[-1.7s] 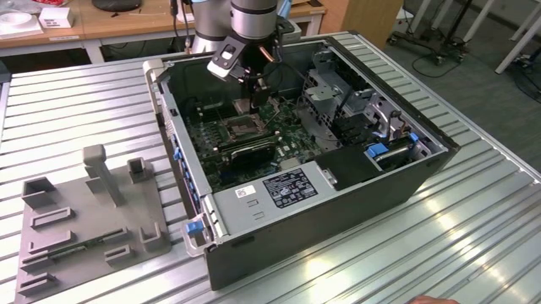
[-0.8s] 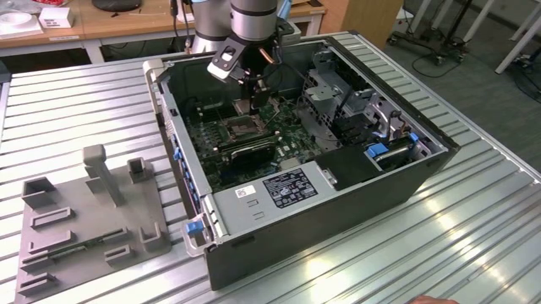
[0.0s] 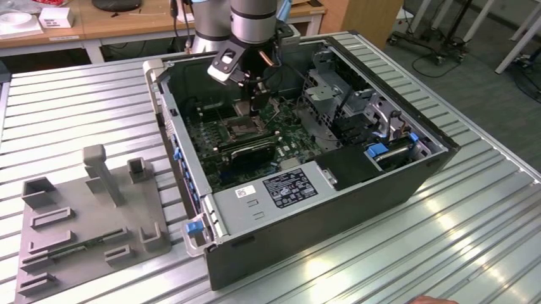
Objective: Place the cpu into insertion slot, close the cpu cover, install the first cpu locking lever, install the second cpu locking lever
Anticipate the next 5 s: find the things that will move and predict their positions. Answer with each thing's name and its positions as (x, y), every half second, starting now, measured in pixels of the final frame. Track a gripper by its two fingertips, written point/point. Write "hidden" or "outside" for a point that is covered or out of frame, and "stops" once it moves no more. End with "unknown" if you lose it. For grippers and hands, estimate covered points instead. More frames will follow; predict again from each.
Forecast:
silver square CPU chip: (244, 107) (244, 109) (244, 112) (244, 114) (244, 115) (243, 117) (243, 118) stops
gripper: (255, 117)/(248, 104) (255, 119)/(248, 106) (254, 122)/(248, 109) (254, 123)/(247, 110) (254, 124)/(247, 111) (253, 125)/(246, 112) (253, 127)/(246, 114) stops

